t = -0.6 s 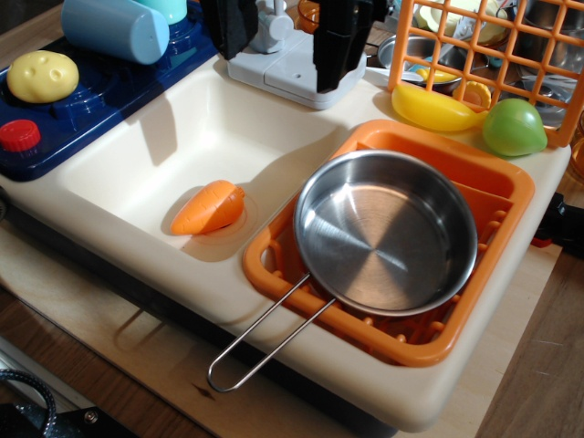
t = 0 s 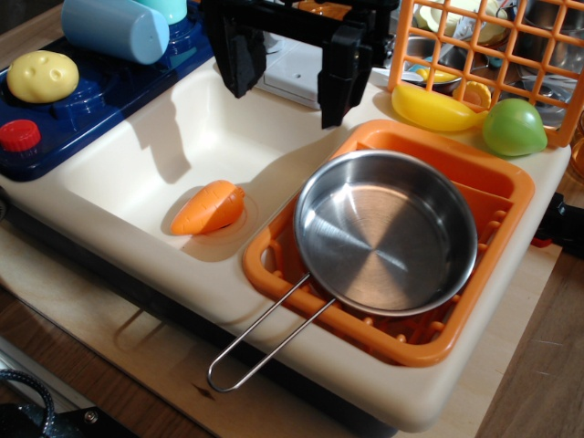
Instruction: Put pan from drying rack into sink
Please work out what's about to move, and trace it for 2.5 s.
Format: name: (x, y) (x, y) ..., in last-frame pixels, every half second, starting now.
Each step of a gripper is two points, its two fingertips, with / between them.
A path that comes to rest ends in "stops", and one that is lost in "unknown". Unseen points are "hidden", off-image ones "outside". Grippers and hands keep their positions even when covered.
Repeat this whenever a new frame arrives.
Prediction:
steel pan with wire handle: (383, 235) (383, 235) (380, 232) (384, 218) (372, 159) (261, 131)
black robot gripper: (238, 97)/(329, 127) (247, 166)/(329, 191) (277, 191)/(327, 206) (299, 191)/(320, 197) (284, 130)/(302, 136) (190, 94)/(208, 101)

